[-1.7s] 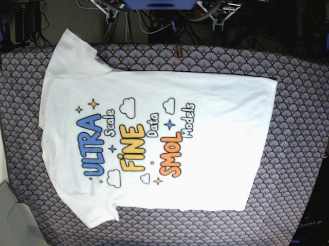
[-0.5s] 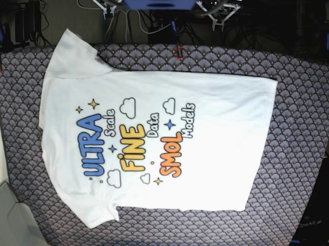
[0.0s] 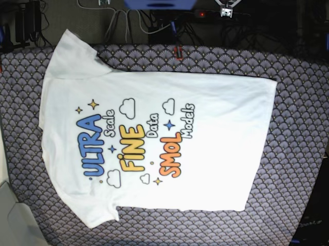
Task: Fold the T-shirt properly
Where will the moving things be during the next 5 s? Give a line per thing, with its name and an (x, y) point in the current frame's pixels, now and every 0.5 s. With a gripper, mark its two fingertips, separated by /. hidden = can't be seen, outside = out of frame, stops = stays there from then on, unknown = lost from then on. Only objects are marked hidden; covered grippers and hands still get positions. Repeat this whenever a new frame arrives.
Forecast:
robot's left gripper: (218, 2)/(217, 2) (231, 17)/(231, 17) (244, 45)/(230, 42) (247, 58)/(229, 55) (248, 61)/(229, 58) (248, 65)/(229, 61) (259, 76)/(241, 74) (264, 78)/(246, 76) (272, 83)/(256, 83) (285, 82)/(270, 85) (282, 88)/(268, 91)
robot's right gripper: outside outside (64, 41)/(56, 42) (57, 70)/(46, 71) (56, 61)/(46, 63) (62, 60)/(52, 62) (58, 63)/(57, 63) (53, 67)/(52, 67) stops

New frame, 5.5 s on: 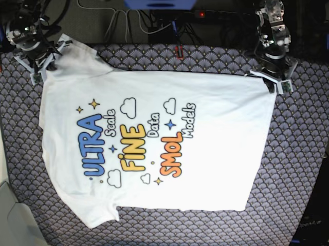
white printed T-shirt: (148, 137) (148, 140) (148, 145) (145, 146) (146, 144) (147, 142) (147, 142) (146, 143) (146, 143) (146, 144) (147, 148)
robot's left gripper: (275, 89)/(270, 90) (273, 89)/(273, 89) (276, 113)/(276, 113) (269, 129)/(268, 129) (269, 122)/(268, 122) (269, 117)/(268, 117) (269, 117)/(268, 117) (270, 121)/(269, 122) stops
robot's right gripper: (53, 67)/(52, 67) (49, 79)/(48, 80) (39, 108)/(38, 108) (41, 106)/(40, 107) (37, 94)/(25, 97) (48, 84)/(34, 86) (54, 85)/(41, 89) (54, 93)/(41, 96) (62, 94)/(49, 99) (66, 86)/(53, 90) (54, 96)/(54, 96)

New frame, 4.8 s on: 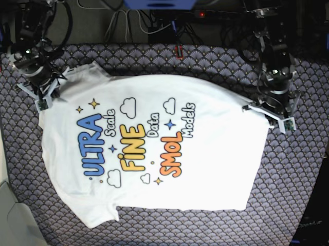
white printed T-shirt: (146, 145) (148, 152) (148, 158) (149, 163) (150, 167) stops
robot's left gripper: (271, 124)/(270, 124) (271, 126)/(270, 126) (272, 153)/(271, 153) (268, 161)/(267, 162) (270, 168)/(269, 168) (271, 169)/(270, 170) (277, 165)/(261, 170) (281, 143)/(264, 148) (272, 134)/(256, 139) (262, 139)/(261, 139) (263, 139)/(262, 139)
robot's right gripper: (58, 94)/(58, 94) (49, 112)/(49, 112) (49, 131)/(49, 131) (62, 151)/(61, 151) (65, 159)/(65, 159) (67, 162)/(67, 162) (78, 166)/(66, 172) (61, 145)/(49, 152) (62, 132)/(50, 139) (47, 137)/(35, 142) (55, 124)/(44, 129)

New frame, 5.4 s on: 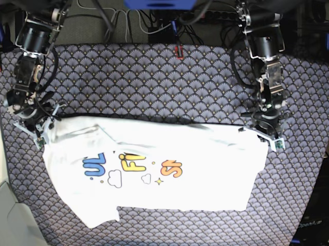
white printed T-shirt: (150, 166) (150, 162) (150, 152) (150, 136) (149, 124) (150, 118) (149, 116) stops
robot's left gripper: (263, 138)/(262, 139) (265, 133)/(264, 133) (271, 120)/(269, 120) (273, 96)/(271, 96) (275, 84)/(274, 85) (280, 78)/(278, 78) (287, 76)/(273, 78) (290, 82)/(274, 84) (306, 115)/(291, 119) (298, 149)/(283, 154) (297, 151)/(283, 157)
robot's right gripper: (53, 125)/(46, 128) (45, 125)/(44, 126) (41, 110)/(40, 111) (41, 94)/(40, 95) (36, 78)/(35, 79) (36, 77)/(35, 77) (36, 74)/(25, 79) (23, 75)/(12, 79) (23, 117)/(11, 122) (58, 159)/(48, 162) (70, 161)/(60, 164)

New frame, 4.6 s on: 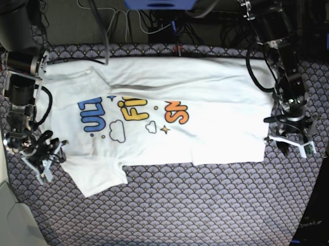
robot's left gripper: (298, 150)/(283, 155) (297, 152)/(283, 158) (296, 152)/(282, 157) (285, 155)/(270, 160) (283, 152)/(268, 156) (285, 154)/(270, 159) (285, 151)/(271, 156) (273, 154)/(260, 159) (267, 158)/(254, 162) (262, 157)/(248, 160) (254, 156)/(253, 156)
robot's right gripper: (64, 159)/(54, 162) (69, 161)/(59, 164) (68, 159)/(58, 163) (63, 162)/(52, 164) (64, 154)/(54, 157) (66, 153)/(58, 154) (64, 153)/(63, 153) stops

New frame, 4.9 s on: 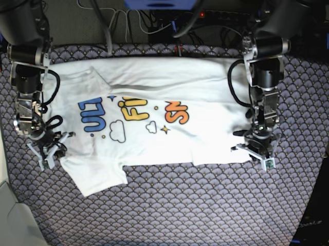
white printed T-shirt: (148, 115) (147, 113) (149, 108) (149, 95) (150, 90) (150, 88) stops
robot's left gripper: (254, 156)/(253, 156) (262, 158)/(261, 158) (268, 150)/(267, 150) (270, 132)/(269, 132) (281, 120)/(279, 120) (280, 106)/(279, 106) (284, 100)/(272, 102) (285, 98)/(270, 100) (284, 95)/(270, 98) stops
robot's right gripper: (65, 153)/(64, 154) (60, 157)/(59, 157) (46, 141)/(45, 142) (40, 115)/(39, 116) (39, 99)/(37, 100) (40, 91)/(38, 91) (44, 84)/(35, 88) (36, 80)/(22, 84) (40, 104)/(26, 110) (61, 124)/(47, 130) (65, 124)/(52, 130)

